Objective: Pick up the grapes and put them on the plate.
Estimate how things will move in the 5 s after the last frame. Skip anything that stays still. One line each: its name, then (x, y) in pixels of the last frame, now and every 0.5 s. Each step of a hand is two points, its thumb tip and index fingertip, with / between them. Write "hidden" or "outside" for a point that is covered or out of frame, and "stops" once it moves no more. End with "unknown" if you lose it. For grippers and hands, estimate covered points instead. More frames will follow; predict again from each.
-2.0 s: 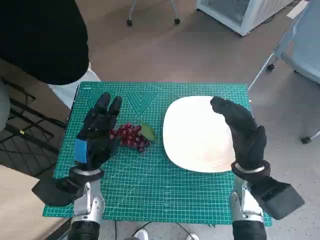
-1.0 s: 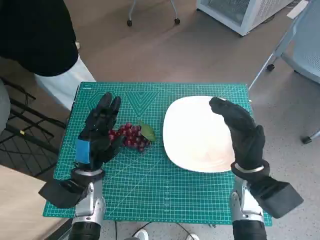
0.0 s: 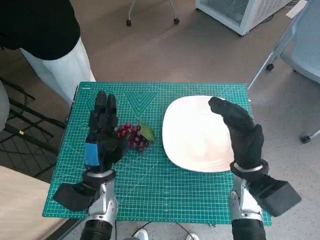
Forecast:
left black-gloved robot hand: (127, 137)/(111, 95) (134, 137)/(116, 90) (126, 144)/(119, 94) (130, 151)/(128, 103) (137, 148)/(138, 105) (137, 146)/(139, 109) (136, 146)/(139, 113) (136, 144)/(139, 114) (136, 143)/(139, 114) (135, 141)/(139, 114) (135, 138)/(139, 113)

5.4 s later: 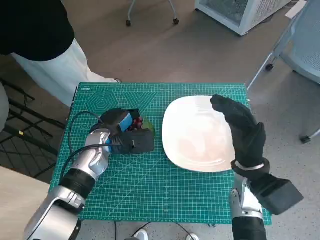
bunch of red grapes with green leaf: (130, 130) (129, 130) (130, 127) (133, 121) (135, 117) (160, 117) (194, 115) (211, 116) (214, 119) (210, 121) hidden
left black-gloved robot hand: (134, 136)/(138, 113) (133, 136)/(138, 113) (132, 133)/(138, 108) (131, 129)/(138, 101) (131, 126)/(140, 96) (155, 125)/(166, 95) (188, 122)/(205, 91) (206, 124)/(224, 93) (209, 126)/(228, 96) (207, 129)/(224, 100) (207, 133)/(223, 102)
right black-gloved robot hand: (261, 124)/(213, 98) (262, 122)/(214, 97) (265, 122)/(216, 96) (267, 121)/(218, 94) (269, 120)/(220, 93) (274, 120)/(224, 93) (280, 123)/(229, 93) (286, 126)/(235, 94) (289, 128)/(238, 95) (289, 130)/(239, 97) (286, 130)/(237, 97)

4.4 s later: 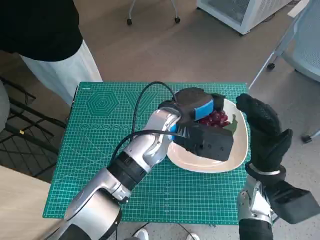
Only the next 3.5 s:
bunch of red grapes with green leaf: (210, 121) hidden hidden (203, 136) stops
left black-gloved robot hand: (206, 128)/(223, 98) (209, 134)/(225, 105) (202, 129)/(217, 91) (191, 121)/(199, 74) (156, 114)/(153, 75) (136, 124)/(133, 88) (129, 128)/(128, 92) (129, 129)/(130, 91)
right black-gloved robot hand: (290, 130)/(239, 97) (286, 130)/(237, 97) (286, 129)/(236, 96) (285, 127)/(234, 95) (281, 126)/(231, 95) (279, 124)/(229, 93) (276, 122)/(226, 93) (273, 122)/(223, 94)

